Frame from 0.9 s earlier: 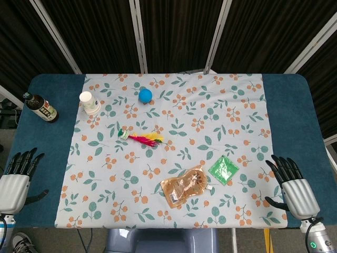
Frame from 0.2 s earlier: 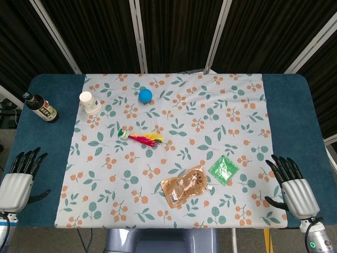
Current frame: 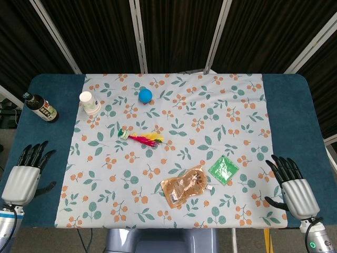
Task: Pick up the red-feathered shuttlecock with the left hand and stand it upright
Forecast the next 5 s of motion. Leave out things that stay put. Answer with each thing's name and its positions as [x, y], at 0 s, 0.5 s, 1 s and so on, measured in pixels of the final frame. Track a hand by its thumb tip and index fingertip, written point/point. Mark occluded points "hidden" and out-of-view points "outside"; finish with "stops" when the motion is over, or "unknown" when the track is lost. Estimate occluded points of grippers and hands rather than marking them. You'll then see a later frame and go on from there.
red-feathered shuttlecock: [141, 138] [141, 138] [141, 138] [141, 138] [141, 138] [141, 138] [141, 138] [139, 137] [129, 137] [119, 143] [113, 149]
left robot hand: [56, 182]/[55, 151] [96, 149]/[100, 135] [131, 141]/[134, 130] [147, 141]/[150, 132] [153, 142]/[155, 133] [154, 142]/[156, 135] [154, 142]/[155, 135] [150, 140]/[152, 133] [130, 137]/[132, 132] [113, 139]/[115, 132] [109, 145]/[111, 139]

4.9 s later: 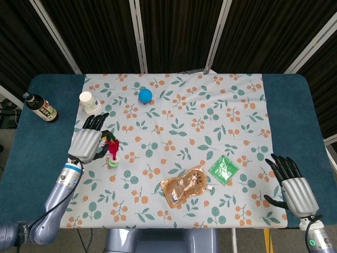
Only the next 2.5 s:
red-feathered shuttlecock: [112, 149] [118, 152] [123, 153] [114, 157] [112, 159] [112, 159]
left robot hand: [107, 144]/[110, 138] [113, 148]/[116, 142] [118, 150]/[120, 144] [112, 157]/[115, 148] [99, 163]/[103, 139] [55, 184]/[54, 148]

